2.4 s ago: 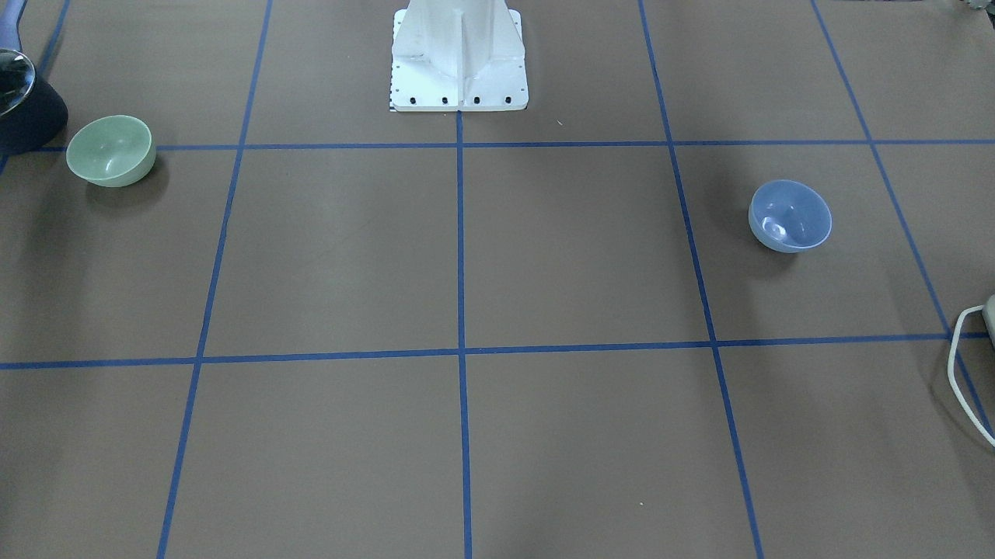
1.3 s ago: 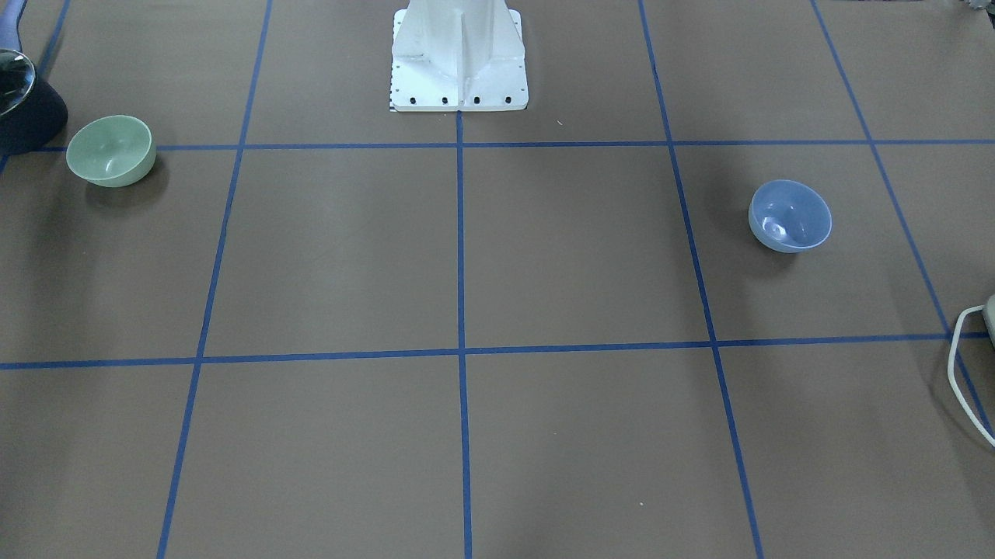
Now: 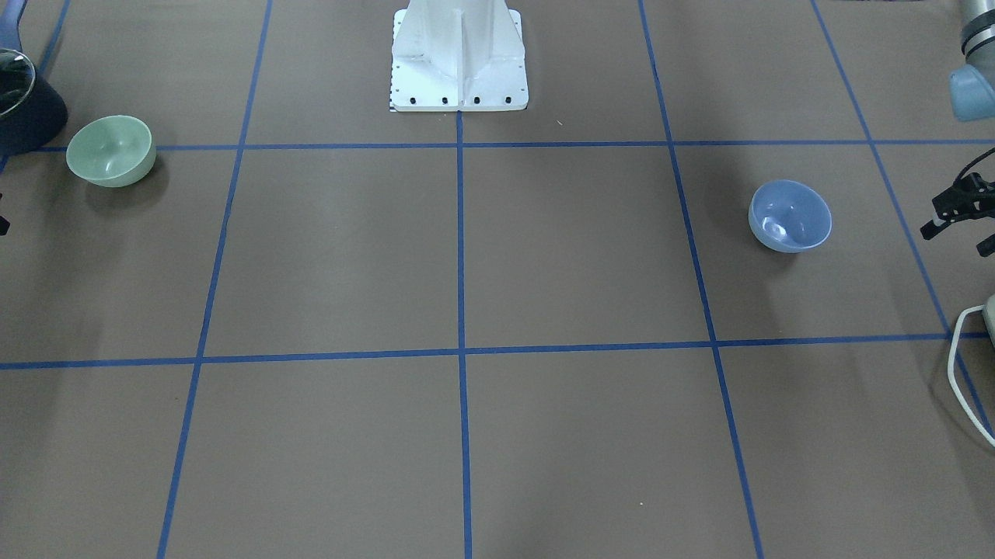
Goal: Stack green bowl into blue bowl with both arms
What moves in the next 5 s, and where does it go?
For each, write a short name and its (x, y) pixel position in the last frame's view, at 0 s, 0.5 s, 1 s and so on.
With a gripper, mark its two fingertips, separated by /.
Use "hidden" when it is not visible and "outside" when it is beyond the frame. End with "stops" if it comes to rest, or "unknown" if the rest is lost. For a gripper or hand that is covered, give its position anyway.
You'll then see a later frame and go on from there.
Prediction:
blue bowl: (790, 216) (790, 216) (790, 216) (790, 216) (790, 219) (790, 222) (770, 232) (717, 255) (656, 276) (583, 295) (529, 306)
robot's left gripper: (965, 246)/(914, 230) (942, 245)/(893, 230) (915, 249)/(866, 235) (869, 249)/(822, 235) (848, 243)/(805, 230) (830, 242)/(810, 236) (816, 241)/(813, 240) (767, 264)/(765, 264) (698, 287)/(696, 287) (619, 304)/(616, 304) (570, 310)/(567, 310)
robot's right gripper: (8, 228)/outside (9, 226)/outside (15, 225)/outside (17, 226)/outside (18, 227)/outside (18, 228)/outside (19, 228)/outside (39, 221)/outside (61, 202)/(3, 216) (71, 174)/(18, 193) (75, 156)/(24, 178)

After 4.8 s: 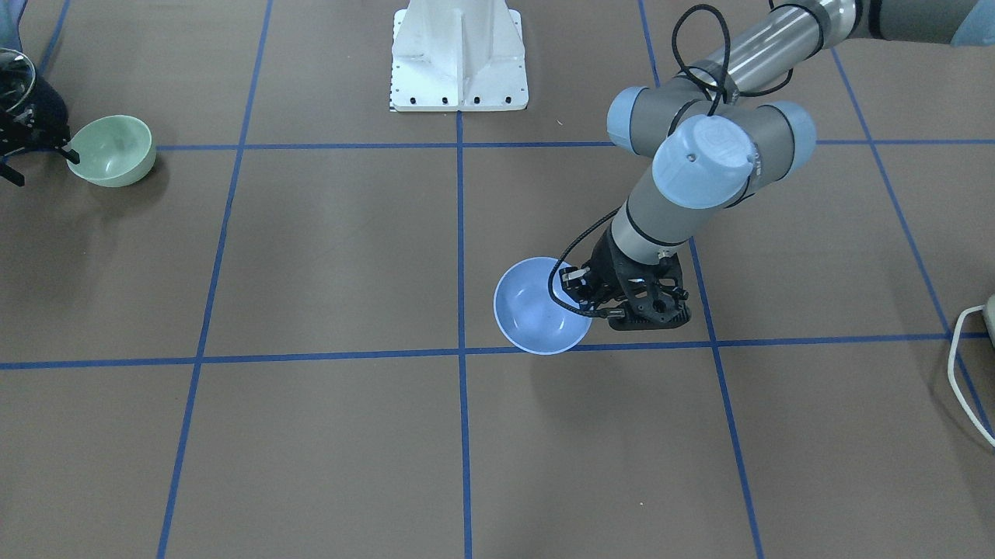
blue bowl: (543, 306) (512, 306) (496, 299) (474, 280) (463, 269) stops
green bowl: (110, 151) (110, 151) (110, 151) (110, 151) (110, 151) (110, 151) (113, 153) (118, 156) (122, 159) (168, 189) (245, 241)
robot's left gripper: (585, 308)/(583, 308) (556, 308)/(553, 308) (532, 295)/(529, 295) (511, 279)/(508, 279) (501, 270)/(498, 270) (507, 264)/(492, 264) (543, 258)/(489, 256) (589, 261)/(534, 257) (686, 265)/(630, 258) (825, 262)/(768, 250) (947, 254)/(888, 238)
robot's right gripper: (73, 162)/(21, 182) (76, 154)/(24, 175) (81, 153)/(31, 175) (85, 155)/(35, 177) (86, 155)/(35, 178) (86, 156)/(36, 178) (86, 159)/(46, 177) (79, 169)/(70, 173) (88, 176)/(85, 178) (105, 219)/(102, 220) (194, 259)/(190, 260)

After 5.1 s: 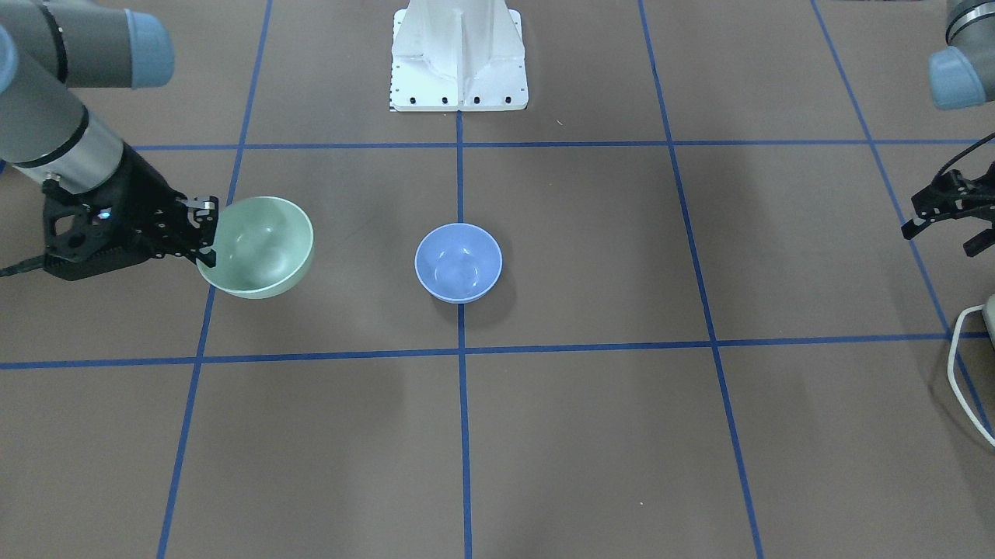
green bowl: (255, 247) (319, 246) (384, 245) (448, 244) (457, 248) (460, 253) stops
robot's left gripper: (960, 253)/(902, 237) outside/(986, 227) outside outside stops
robot's right gripper: (209, 260)/(206, 261) (327, 248)/(324, 249) (392, 241)/(389, 241) (417, 254)/(414, 255) (422, 260)/(419, 260) (421, 263)/(418, 264) (423, 265)/(421, 265) (425, 266)/(423, 266) (438, 263)/(411, 270) (427, 274)/(369, 287) (295, 310)/(229, 327)

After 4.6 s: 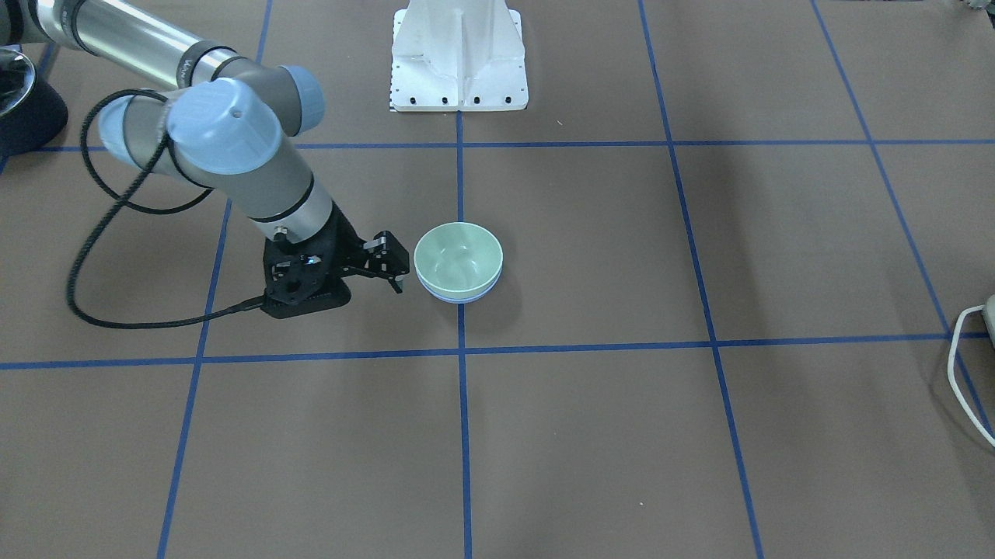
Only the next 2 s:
robot's right gripper: (403, 285)/(342, 299) (245, 318)/(177, 335) (91, 314)/(19, 331) (13, 299)/outside outside

